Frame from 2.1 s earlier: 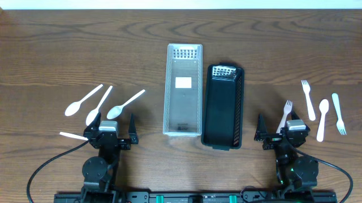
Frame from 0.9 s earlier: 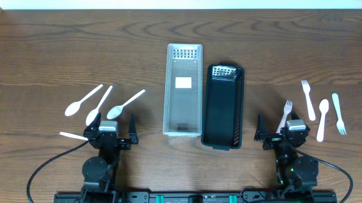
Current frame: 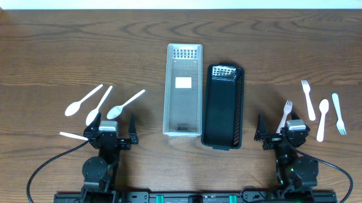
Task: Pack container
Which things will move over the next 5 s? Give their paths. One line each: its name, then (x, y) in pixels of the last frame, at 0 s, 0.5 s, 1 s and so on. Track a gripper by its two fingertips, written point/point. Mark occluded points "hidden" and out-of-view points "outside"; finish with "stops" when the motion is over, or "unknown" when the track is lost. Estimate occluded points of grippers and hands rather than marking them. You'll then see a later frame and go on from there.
robot's left gripper: (101, 114)/(131, 115) (102, 114)/(132, 115) (98, 107)/(130, 107) (121, 95)/(122, 95) (158, 104)/(158, 104) (176, 115)/(176, 115) (176, 117)/(177, 117) (178, 117)/(178, 117) (177, 119)/(177, 120) (175, 123)/(175, 123) (175, 123)/(175, 123)
robot's right gripper: (261, 115)/(291, 113) (259, 115)/(288, 114) (266, 105)/(299, 104) (278, 96)/(278, 96) (244, 124)/(244, 124) (222, 139)/(222, 139) (222, 145)/(222, 145) (223, 149)/(223, 149) (224, 153)/(224, 153) stops

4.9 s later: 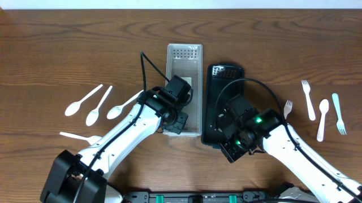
black plastic basket: (223, 106) (223, 100) (222, 94) (222, 90) (222, 89) (219, 82) (219, 82) (215, 81) stops
robot's left gripper: (175, 123)/(175, 123) (175, 123)/(175, 123) (172, 127)/(172, 128) (171, 129)/(172, 129) (170, 121)/(170, 121) (139, 98)/(140, 98) (117, 98)/(118, 98) (123, 102)/(124, 102) (124, 102)/(124, 102) (121, 99)/(121, 99) (121, 100)/(121, 99)
robot's right gripper: (224, 154)/(224, 154) (225, 154)/(225, 154) (228, 144)/(229, 144) (230, 138)/(232, 137) (227, 136)/(229, 136) (259, 83)/(259, 83) (253, 81)/(256, 82) (235, 81)/(237, 81) (244, 90)/(251, 90) (288, 91)/(315, 106) (293, 100)/(315, 114)

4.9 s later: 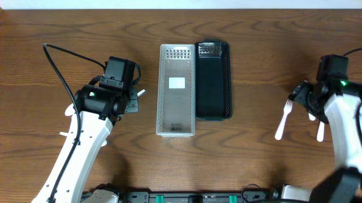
white plastic fork: (284, 120) (284, 120) (284, 120) (284, 120) (283, 119) (263, 86) (218, 85) (211, 94) (208, 98) stops
robot's right gripper: (297, 98)/(319, 113) (282, 106)/(303, 117) (277, 106)/(297, 115) (281, 108)/(293, 113) (286, 109)/(289, 111) (262, 57)/(266, 58) (215, 76)/(220, 76) (209, 87)/(224, 87) (280, 38)/(300, 44) (301, 73)/(325, 79) (299, 85)/(322, 91)

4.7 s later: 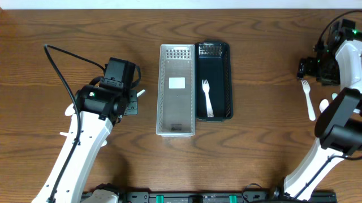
white plastic fork: (308, 100) (308, 100) (308, 100) (308, 100) (304, 99) (285, 77) (237, 78) (210, 87) (217, 87) stops
robot's left gripper: (120, 102)/(121, 102) (113, 102)/(128, 102) (110, 102)/(131, 102) stops
robot's right gripper: (299, 79)/(323, 85) (299, 85)/(322, 91) (297, 86)/(319, 92) (301, 88)/(312, 91) (304, 90)/(309, 91) (287, 67)/(293, 68) (212, 60)/(218, 59) (200, 77)/(209, 76) (223, 45)/(249, 46) (320, 63)/(347, 77) (314, 99)/(337, 113)

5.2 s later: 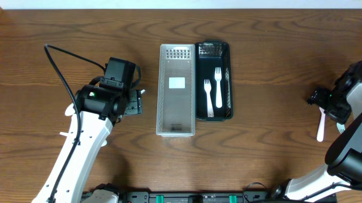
white plastic spoon: (322, 120) (322, 120) (317, 118) (313, 116) (310, 115) (309, 114) (309, 114) (308, 114) (308, 114) (306, 114) (297, 82)
robot's right gripper: (311, 103)/(332, 117) (305, 108)/(326, 122) (310, 111)/(318, 117) (312, 112)/(316, 115) (308, 77)/(312, 79) (291, 70)/(304, 74) (308, 101)/(319, 107) (302, 107)/(313, 113) (303, 109)/(311, 114) (306, 112)/(307, 113) (300, 87)/(302, 87)

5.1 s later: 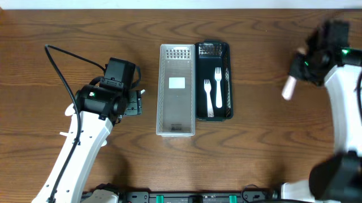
white plastic spoon: (295, 74) (221, 70) (213, 89) (210, 87) stops
pale green plastic fork: hidden (339, 114) (339, 114) hidden (339, 114) (339, 114) (339, 114) (338, 114) (335, 113) (330, 106) (307, 74)
robot's right gripper: (292, 68)/(294, 68) (218, 70)/(220, 69) (209, 82)/(218, 81) (300, 52)/(319, 58) (345, 94)/outside (330, 105)/(354, 113) (324, 106)/(346, 113) (327, 109)/(340, 113) (331, 112)/(337, 114) (333, 112)/(335, 112) (309, 80)/(312, 80)

